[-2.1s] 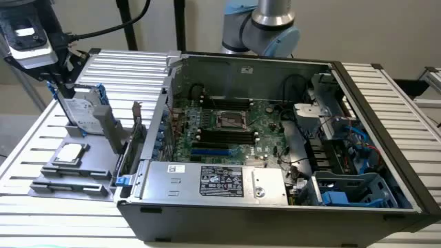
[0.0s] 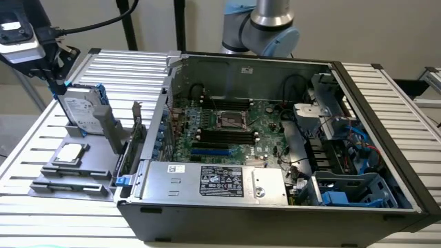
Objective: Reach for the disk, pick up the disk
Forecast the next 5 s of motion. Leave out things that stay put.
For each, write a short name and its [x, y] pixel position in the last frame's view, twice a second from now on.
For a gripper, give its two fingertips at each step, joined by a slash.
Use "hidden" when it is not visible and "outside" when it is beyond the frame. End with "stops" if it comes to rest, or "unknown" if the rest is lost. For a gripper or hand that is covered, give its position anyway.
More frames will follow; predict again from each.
black two-finger gripper: [59, 94]/[63, 94] [58, 89]/[62, 88] [56, 84]/[61, 83] [55, 79]/[59, 78] stops

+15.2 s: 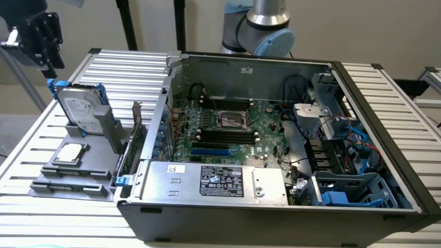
black two-finger gripper: [51, 77]/[59, 68] [51, 80]/[61, 69] [52, 83]/[63, 70] [52, 86]/[65, 71] [53, 89]/[66, 73] [54, 93]/[68, 76] [56, 96]/[70, 79] [58, 99]/[72, 83] [60, 102]/[73, 85] [61, 104]/[74, 87] [63, 106]/[75, 89]

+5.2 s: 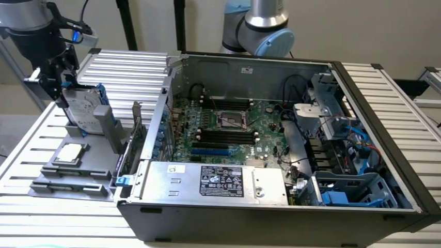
black two-finger gripper: [63, 107]/[76, 90] [64, 106]/[74, 91] [65, 104]/[73, 92] [65, 103]/[72, 94] [65, 103]/[71, 95] stops

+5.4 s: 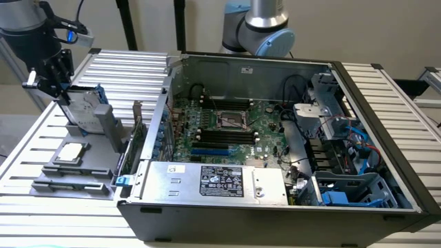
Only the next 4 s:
hard disk in blue caddy: [84, 110] [84, 110] [84, 110] [84, 110] [83, 108] [83, 103] [83, 96] [84, 88] [84, 79]
black two-finger gripper: [64, 105]/[69, 98] [64, 105]/[69, 98] [64, 105]/[69, 98] [64, 104]/[69, 97] [63, 103]/[68, 96] [61, 97]/[66, 90] [60, 90]/[65, 83] [60, 82]/[65, 75] [60, 72]/[65, 65]

